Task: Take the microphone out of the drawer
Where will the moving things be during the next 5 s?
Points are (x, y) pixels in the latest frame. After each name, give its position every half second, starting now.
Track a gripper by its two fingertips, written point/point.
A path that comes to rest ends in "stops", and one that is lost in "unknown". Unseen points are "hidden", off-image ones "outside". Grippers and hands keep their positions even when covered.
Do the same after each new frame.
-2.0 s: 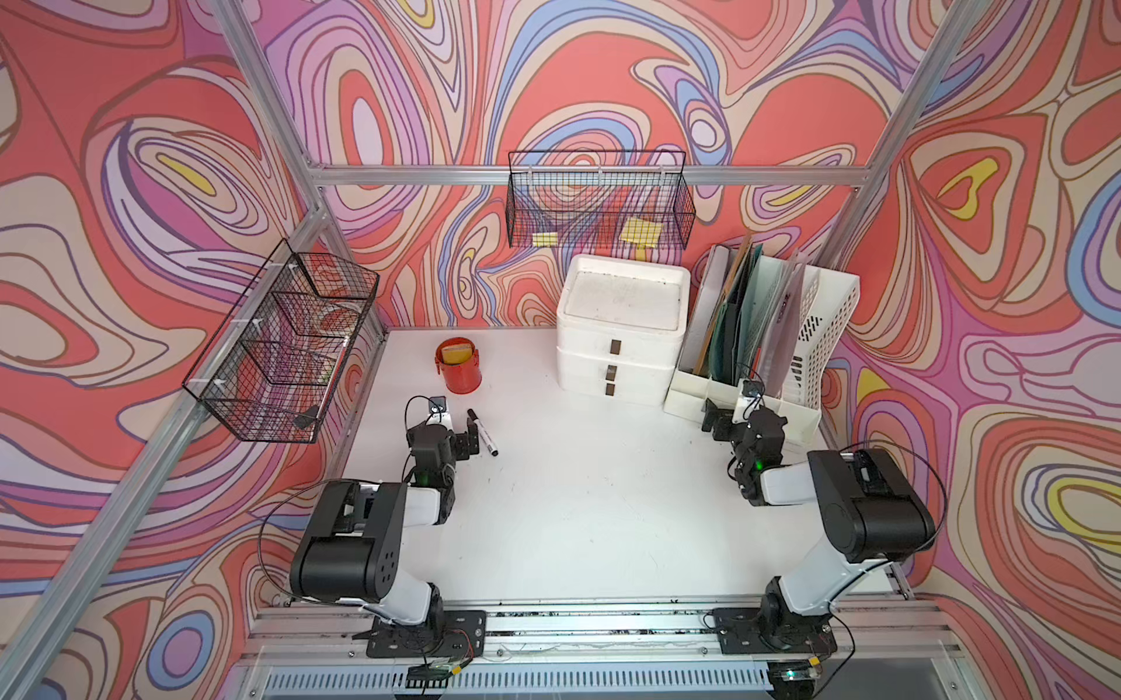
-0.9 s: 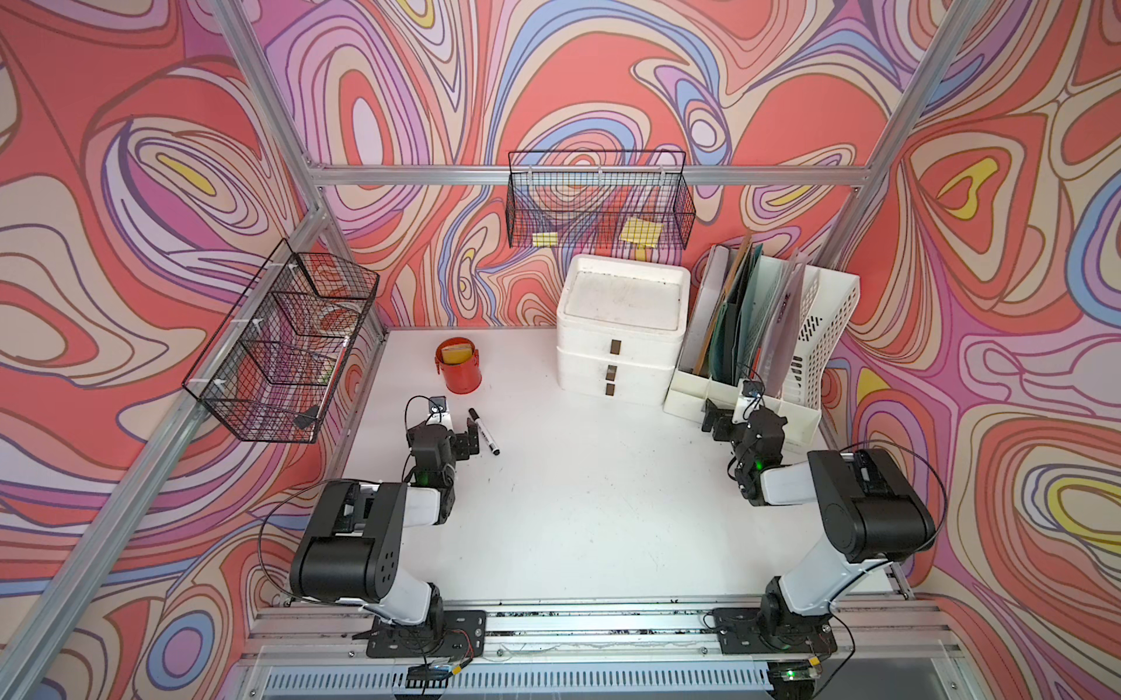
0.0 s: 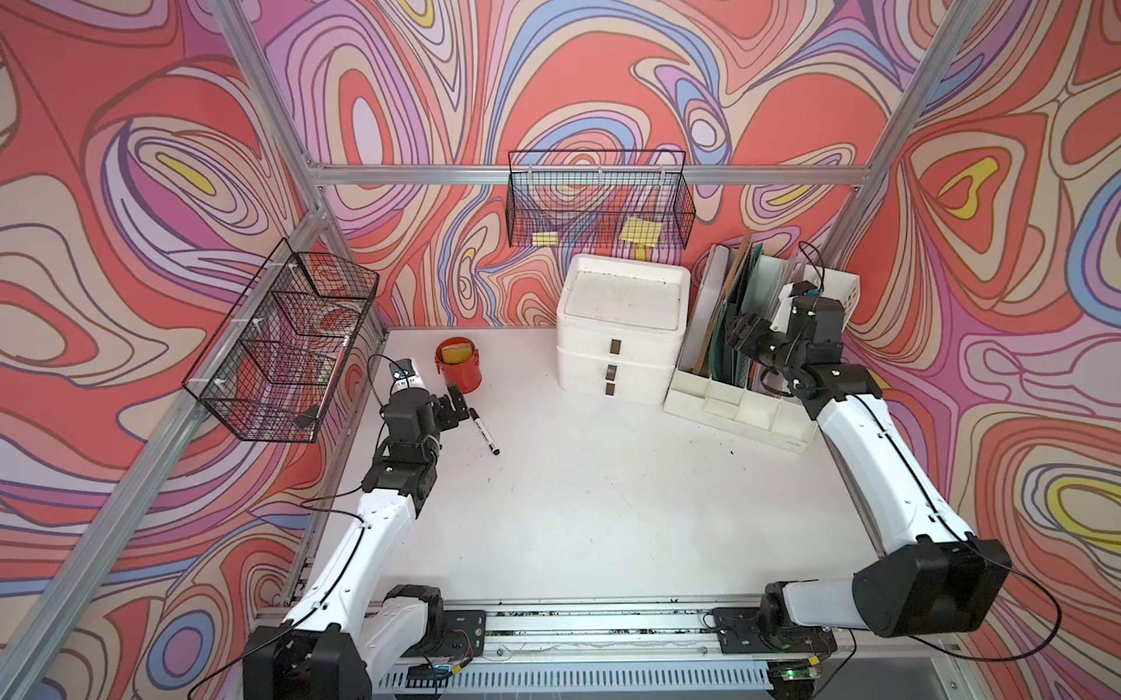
white plastic drawer cabinet: (620, 327) (620, 327) (620, 327) (622, 327) (617, 342) (603, 385) (588, 409) (585, 413) (584, 413) (578, 414) (564, 414)
white drawer with brown pull tab: (622, 317) (622, 317) (622, 317) (622, 317) (619, 331) (604, 373) (588, 396) (585, 401) (585, 401) (580, 402) (566, 399)
left gripper: (452, 385)/(462, 395) (469, 404)/(482, 429) (476, 404)/(487, 430) (478, 406)/(489, 432) (477, 398)/(489, 422) (476, 356)/(489, 371) (465, 348)/(477, 360) (474, 332)/(488, 352) (491, 337)/(508, 358) (491, 357)/(507, 374) (484, 382)/(500, 398)
right gripper: (739, 317)/(730, 334) (685, 299)/(673, 320) (673, 292)/(664, 317) (674, 294)/(667, 317) (678, 302)/(672, 323) (671, 335)/(661, 353) (667, 345)/(652, 360) (700, 401)/(689, 415) (677, 436)/(663, 444) (655, 426)/(642, 434) (634, 410)/(622, 420)

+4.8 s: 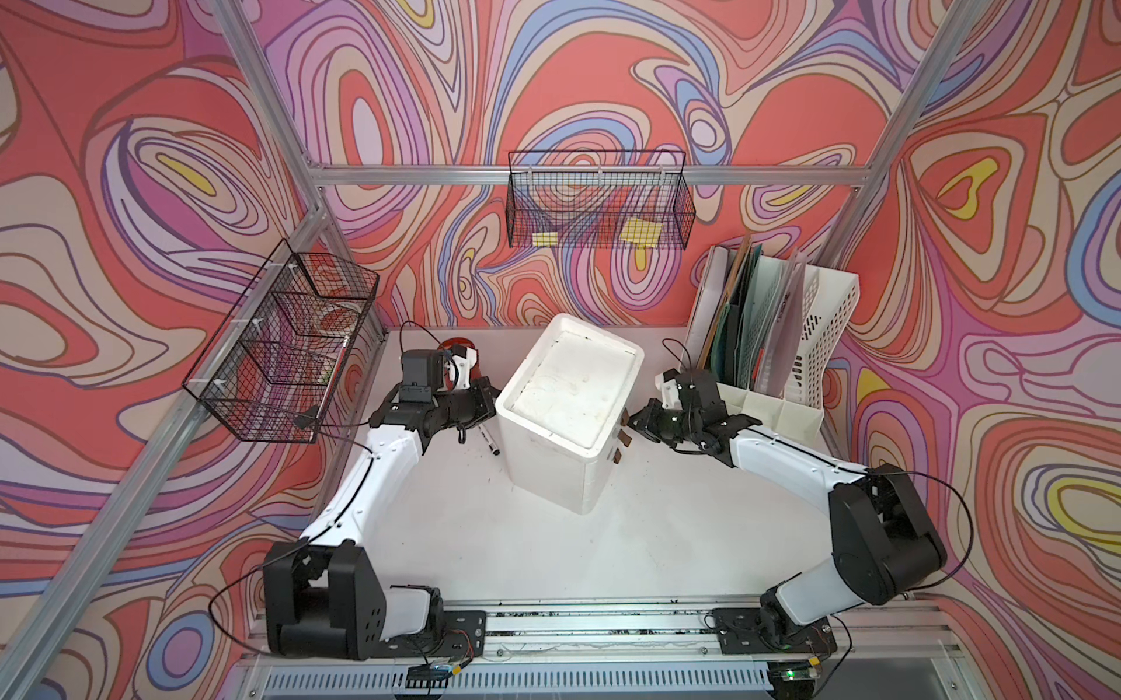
white plastic drawer cabinet: (567, 413) (557, 415) (555, 415) (555, 415) (555, 415) (553, 416) (545, 423) (538, 429) stops
white drawer with brown pull tab: (569, 399) (560, 399) (559, 399) (559, 399) (559, 399) (556, 400) (547, 407) (540, 413) stops
left gripper: (487, 380)/(503, 397) (478, 387)/(493, 400) (478, 351)/(494, 369) (512, 352)/(515, 376) (523, 352)/(520, 376) (526, 356)/(523, 378) (518, 365)/(515, 387) (508, 373)/(506, 395) stops
right gripper: (638, 413)/(625, 422) (627, 405)/(614, 416) (636, 391)/(622, 409) (657, 382)/(643, 400) (662, 389)/(652, 405) (652, 399)/(658, 419) (635, 403)/(645, 423) (615, 404)/(622, 421) (600, 404)/(603, 419) stops

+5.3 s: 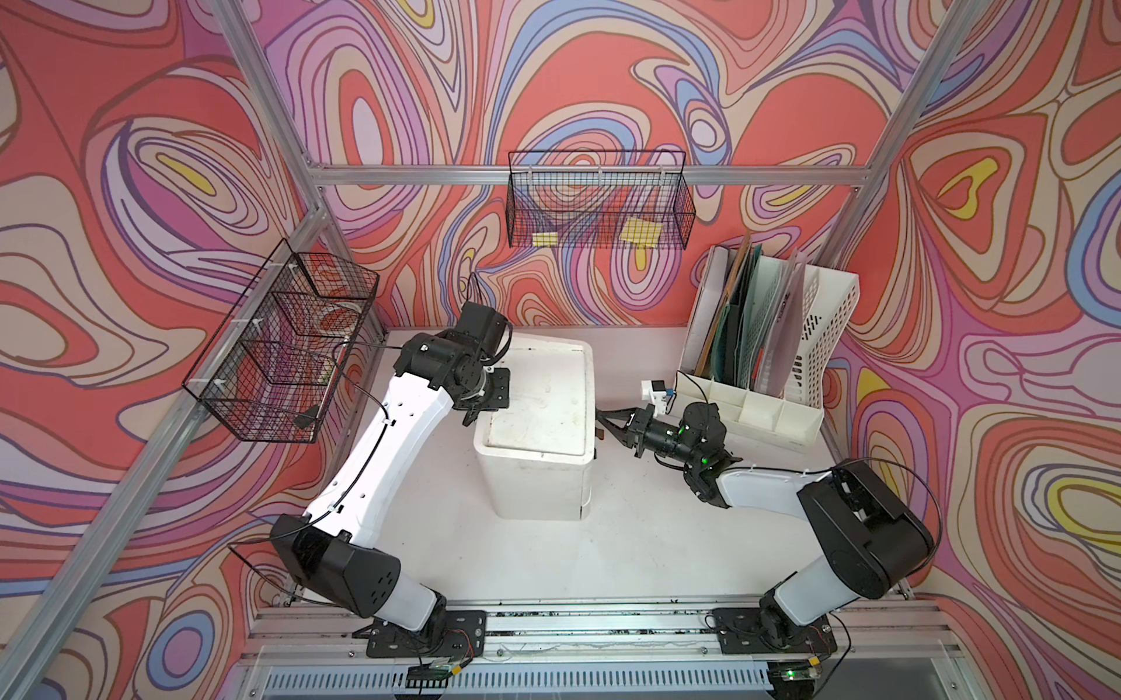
white drawer with brown pull tab: (540, 413) (557, 413) (586, 415) (609, 415) (617, 415) stops
right gripper: (595, 411)/(595, 416) (622, 409)/(624, 415) (651, 408)/(651, 414) (673, 408)/(673, 413) (680, 408)/(680, 413) (692, 368)/(690, 376) (650, 376)/(648, 388) (631, 397)/(631, 411) (619, 409)/(629, 423) (610, 415)/(632, 425) (611, 415)/(631, 422)

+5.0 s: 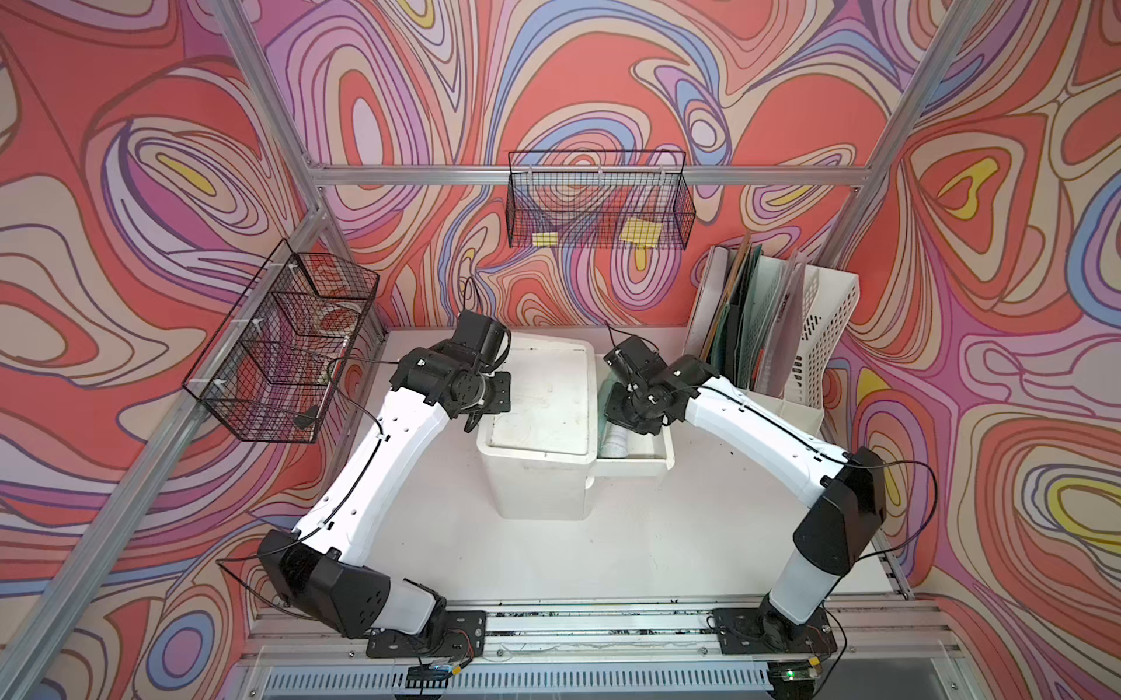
white microphone: (622, 416) (628, 389) (653, 355) (691, 363) (704, 423) (688, 465) (687, 476) stops
right gripper: (611, 415)/(631, 422) (617, 389)/(637, 395) (639, 365)/(660, 368) (676, 376)/(698, 379) (694, 423)/(713, 427) (679, 460)/(697, 466) (676, 467)/(695, 472) (676, 470)/(696, 476) (675, 470)/(697, 476) (678, 446)/(698, 454) (663, 407)/(680, 419)

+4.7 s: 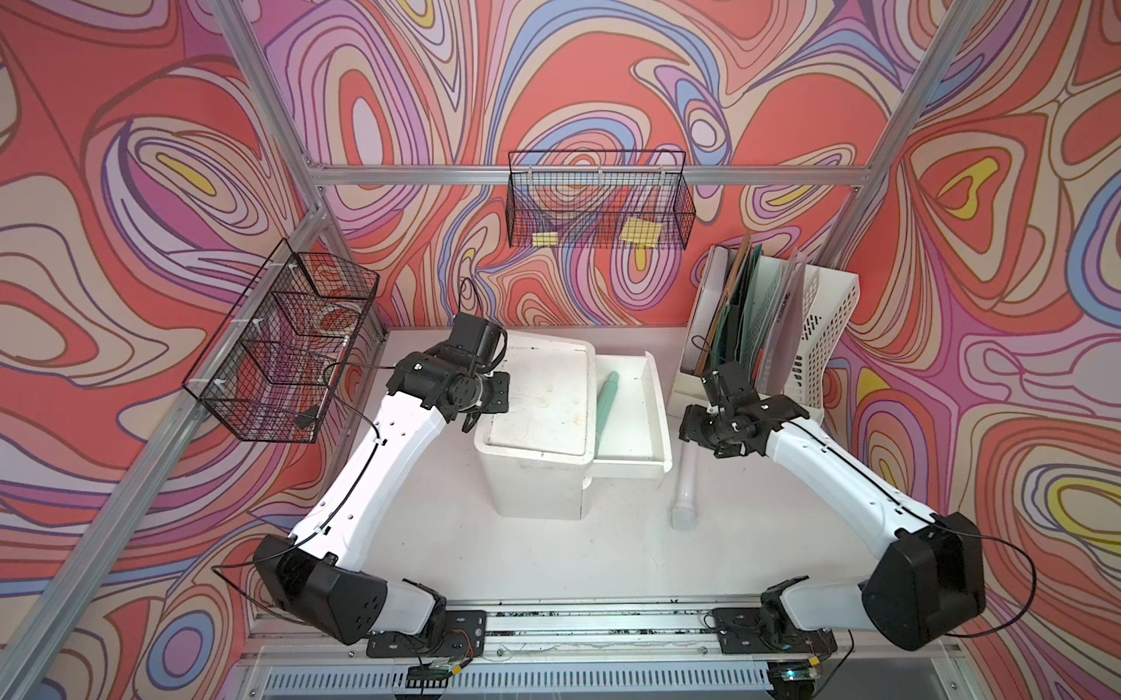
mint green microphone: (601, 415) (601, 415) (601, 415) (601, 415) (601, 415) (601, 415) (608, 417) (611, 417) (608, 416) (611, 411) (631, 383)
right gripper: (681, 429)/(699, 437) (653, 397)/(671, 409) (622, 373)/(639, 390) (605, 391)/(624, 408) (598, 399)/(617, 414) (597, 402)/(618, 417) (603, 406)/(623, 417) (604, 406)/(623, 414) (601, 404)/(620, 411) (603, 397)/(623, 404) (622, 372)/(643, 377)

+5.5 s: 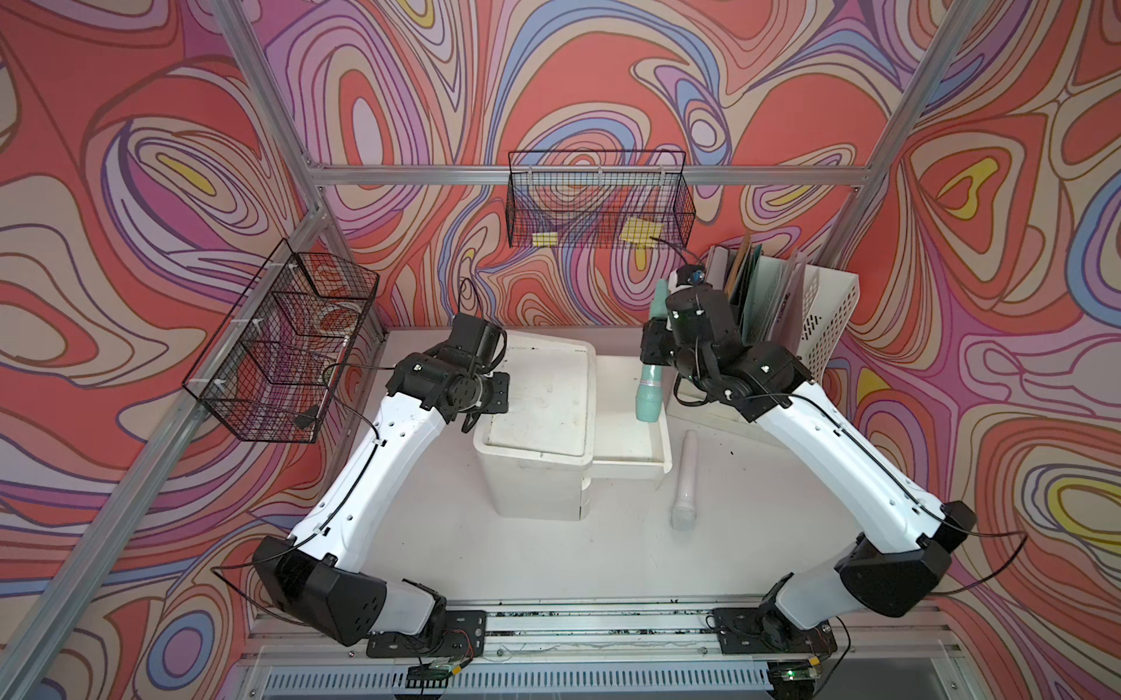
mint green microphone: (653, 353) (675, 400) (697, 447) (718, 494) (713, 494) stops
right gripper: (643, 345)/(664, 348) (665, 384)/(686, 388) (687, 423)/(708, 428) (709, 462)/(730, 467) (704, 464)/(725, 470) (700, 466)/(722, 471) (702, 455)/(723, 460) (704, 409)/(711, 420) (678, 402)/(680, 408) (671, 403)/(672, 409) (664, 404)/(664, 411)

